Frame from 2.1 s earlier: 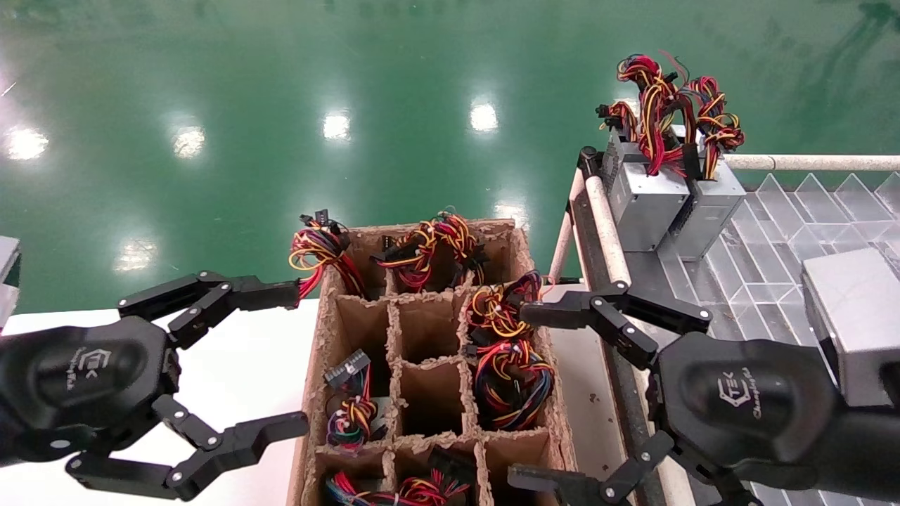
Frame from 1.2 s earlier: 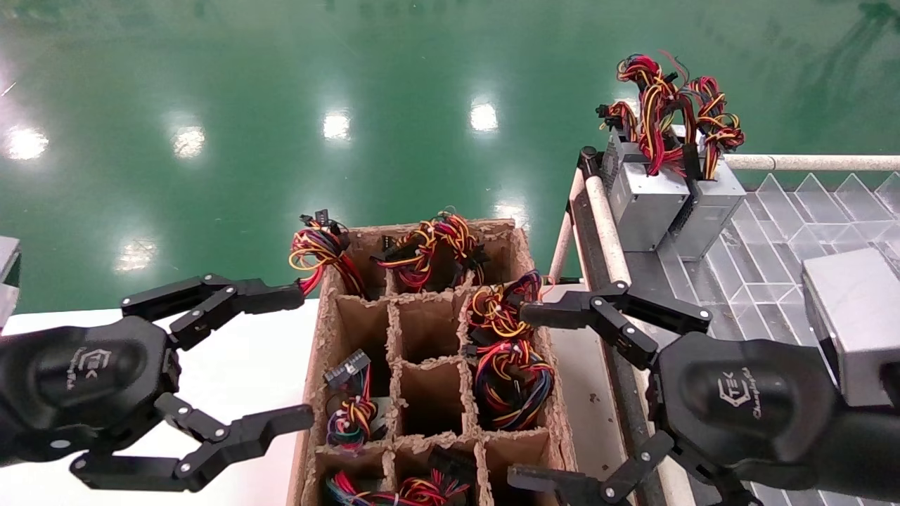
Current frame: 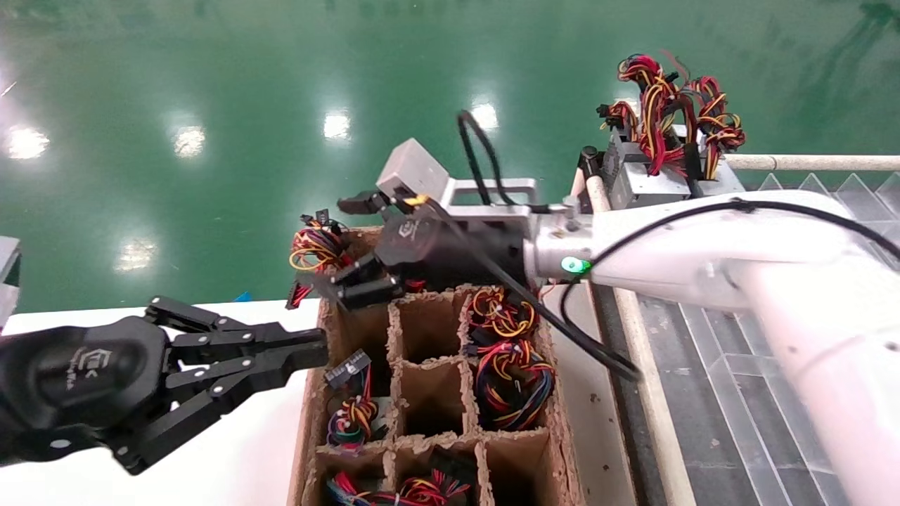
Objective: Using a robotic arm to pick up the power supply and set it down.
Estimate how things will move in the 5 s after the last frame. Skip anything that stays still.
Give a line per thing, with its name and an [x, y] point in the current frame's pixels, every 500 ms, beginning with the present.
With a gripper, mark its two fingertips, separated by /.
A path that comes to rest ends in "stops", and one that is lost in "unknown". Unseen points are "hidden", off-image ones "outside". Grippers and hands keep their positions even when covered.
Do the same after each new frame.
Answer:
grey power supply with coloured cables: [349, 281] [349, 281] [349, 281] [349, 281] [362, 266] [419, 203] [476, 140] [553, 101] [679, 158] [673, 211] [665, 200]
robot's right gripper: [317, 276]/[348, 216] [299, 272]/[333, 217] [296, 262]/[329, 216] [304, 249]/[325, 221] [308, 227]/[315, 216] [313, 113]/[318, 105] outside outside outside [737, 54]/[744, 45] [694, 76]/[700, 68]

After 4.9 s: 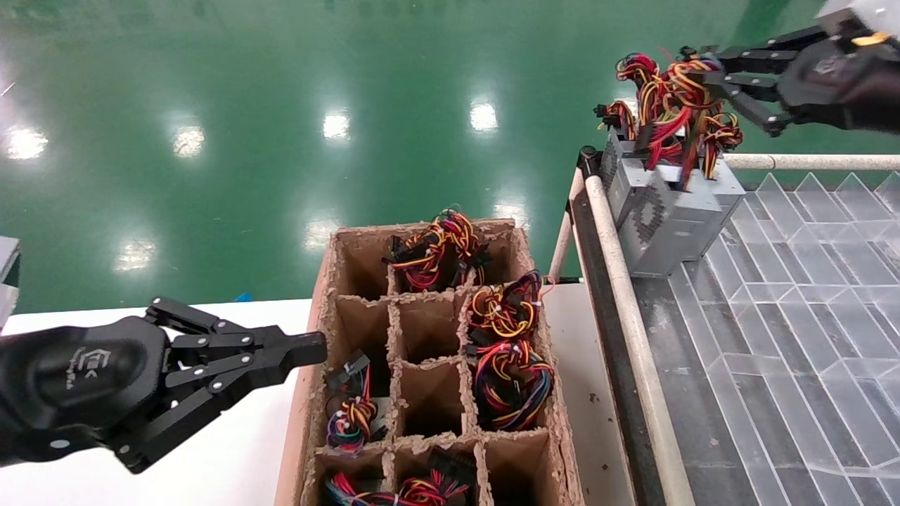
grey power supply with coloured cables: [669, 197] [648, 215] [654, 221] [643, 236] stops
robot's left gripper: [325, 343]/[324, 337] [325, 343]/[324, 337] [325, 343]/[324, 337] [325, 343]/[324, 337] [325, 343]/[324, 337] [325, 343]/[324, 337] [325, 346]/[324, 334] [323, 366]/[319, 318] [313, 395]/[305, 297] [303, 413]/[295, 288] [301, 415]/[294, 287]
robot's right gripper: [706, 69]/[712, 60] [653, 113]/[657, 106] [638, 126]/[643, 116] [629, 122]/[642, 95] [583, 161]/[606, 109] [535, 231]/[560, 165] [516, 303]/[537, 224] [525, 410]/[535, 301] [542, 495]/[543, 356] [540, 484]/[542, 349] [538, 480]/[541, 347]

